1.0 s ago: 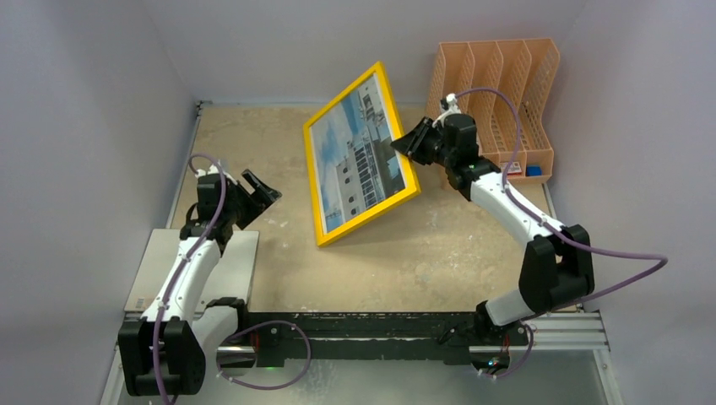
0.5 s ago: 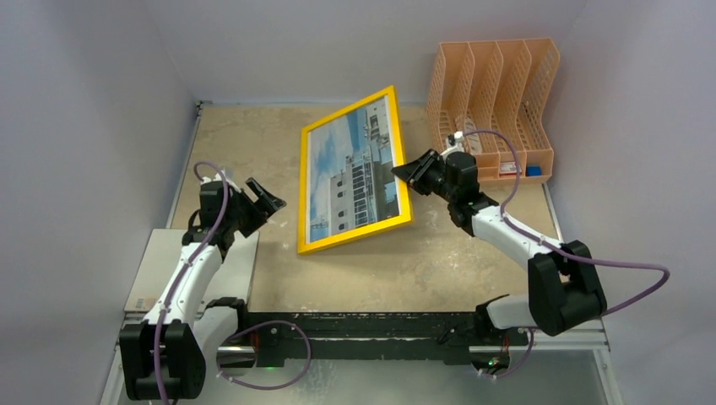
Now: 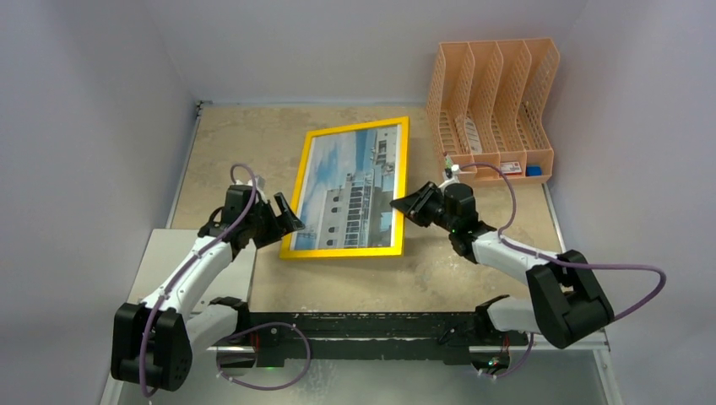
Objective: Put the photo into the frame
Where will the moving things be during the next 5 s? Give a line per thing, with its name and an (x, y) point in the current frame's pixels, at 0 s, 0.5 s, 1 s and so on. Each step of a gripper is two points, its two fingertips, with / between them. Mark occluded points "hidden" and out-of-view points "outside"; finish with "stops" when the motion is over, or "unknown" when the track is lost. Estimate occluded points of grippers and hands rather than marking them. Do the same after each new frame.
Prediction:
yellow picture frame with photo: (349, 188) (352, 196) (355, 203) (357, 209) (359, 202) (346, 187) (342, 176) stops
robot's left gripper: (281, 236)/(303, 225) (282, 241)/(304, 231) (284, 259)/(306, 248) (281, 267)/(304, 255) (291, 261)/(311, 247) (272, 224)/(291, 209) (264, 196)/(283, 182) (259, 200)/(284, 181) (276, 214)/(296, 197) (280, 212)/(299, 195) (275, 201)/(295, 184)
robot's right gripper: (392, 204)/(395, 206) (395, 227)/(398, 230) (393, 240)/(401, 246) (404, 228)/(422, 238) (401, 229)/(411, 234) (376, 226)/(382, 229) (353, 199)/(368, 202) (386, 134)/(405, 135) (406, 136)/(417, 136) (406, 142)/(416, 140) (395, 159)/(404, 156)

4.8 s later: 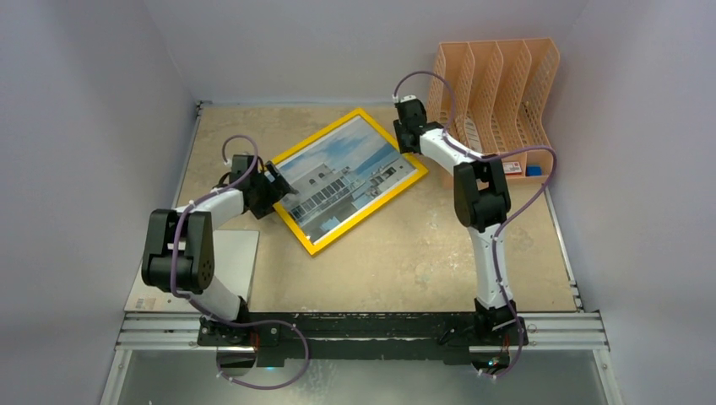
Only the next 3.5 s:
robot's left gripper: (275, 208)/(294, 190) (268, 190)/(289, 172) (267, 199)/(288, 182) (274, 203)/(295, 186) (276, 199)/(296, 182) (261, 197)/(283, 180) (233, 176)/(260, 158) (187, 158)/(223, 140)
robot's right gripper: (404, 149)/(414, 146) (383, 174)/(392, 172) (390, 143)/(414, 141) (392, 150)/(416, 149) (389, 156)/(410, 154) (387, 181)/(408, 180) (408, 131)/(435, 134) (468, 127)/(502, 141)

